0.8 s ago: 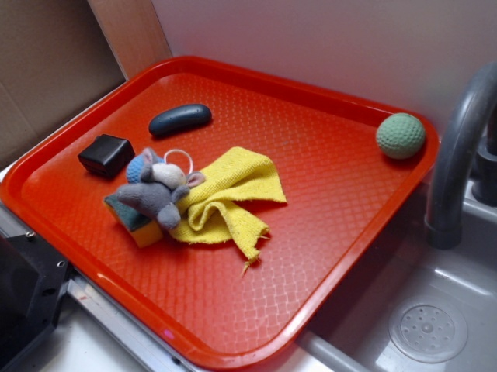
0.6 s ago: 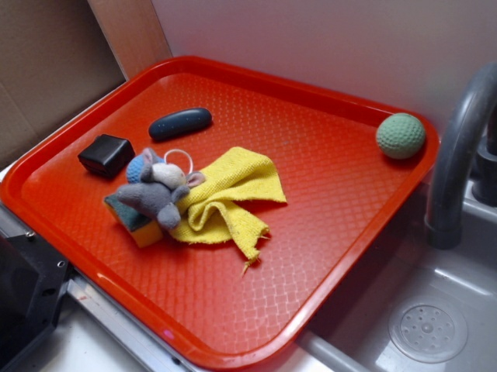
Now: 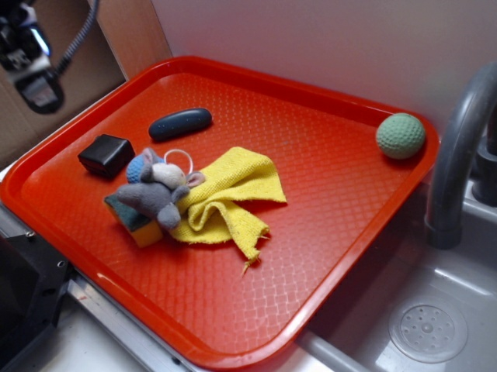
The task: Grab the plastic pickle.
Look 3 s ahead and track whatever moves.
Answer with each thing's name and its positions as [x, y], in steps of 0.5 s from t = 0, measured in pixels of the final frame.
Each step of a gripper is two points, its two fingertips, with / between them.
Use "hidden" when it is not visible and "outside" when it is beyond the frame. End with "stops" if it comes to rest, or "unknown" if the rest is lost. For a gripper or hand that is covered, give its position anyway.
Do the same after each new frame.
dark green plastic pickle: [180, 124] [180, 121] [180, 123] [168, 118] [148, 108] [127, 98] [115, 91]
robot's right gripper: [45, 49]/[61, 81] [86, 57]/[97, 84] [110, 65]/[122, 93] [180, 103]/[186, 130] [191, 114]/[202, 139] [171, 111]/[178, 129] [95, 46]/[109, 54]

